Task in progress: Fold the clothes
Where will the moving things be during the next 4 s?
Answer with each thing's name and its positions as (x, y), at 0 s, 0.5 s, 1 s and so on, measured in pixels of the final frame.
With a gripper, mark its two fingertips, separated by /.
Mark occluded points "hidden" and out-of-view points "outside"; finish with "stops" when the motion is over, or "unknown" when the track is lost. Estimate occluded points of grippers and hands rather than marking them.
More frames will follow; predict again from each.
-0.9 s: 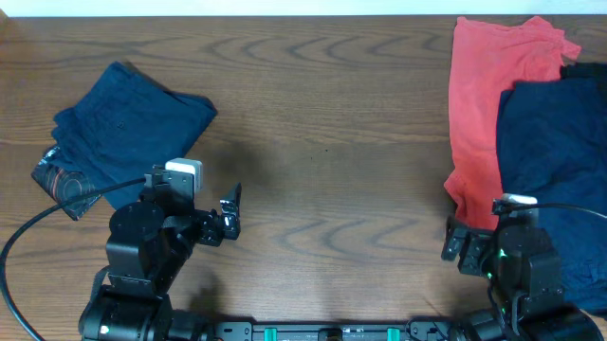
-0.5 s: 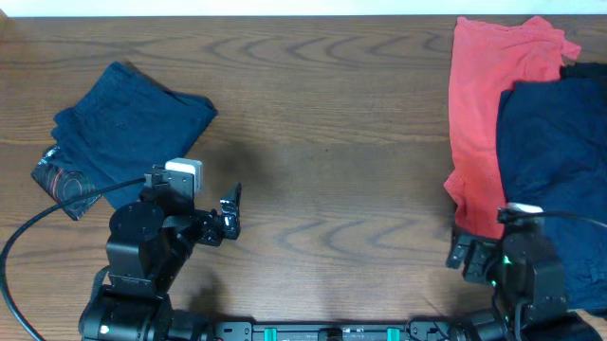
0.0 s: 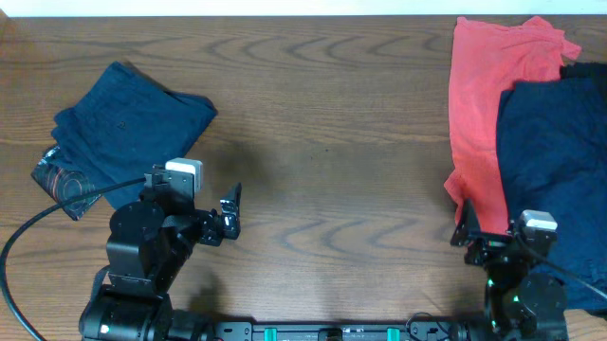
robot's left gripper: (187, 177)/(240, 186) (188, 177)/(240, 186) (188, 177)/(240, 186) (188, 177)/(240, 186) (177, 194)/(229, 200) (161, 188)/(212, 188) (159, 194)/(209, 191) stops
robot's right gripper: (468, 198)/(524, 206) (450, 187)/(503, 189) stops

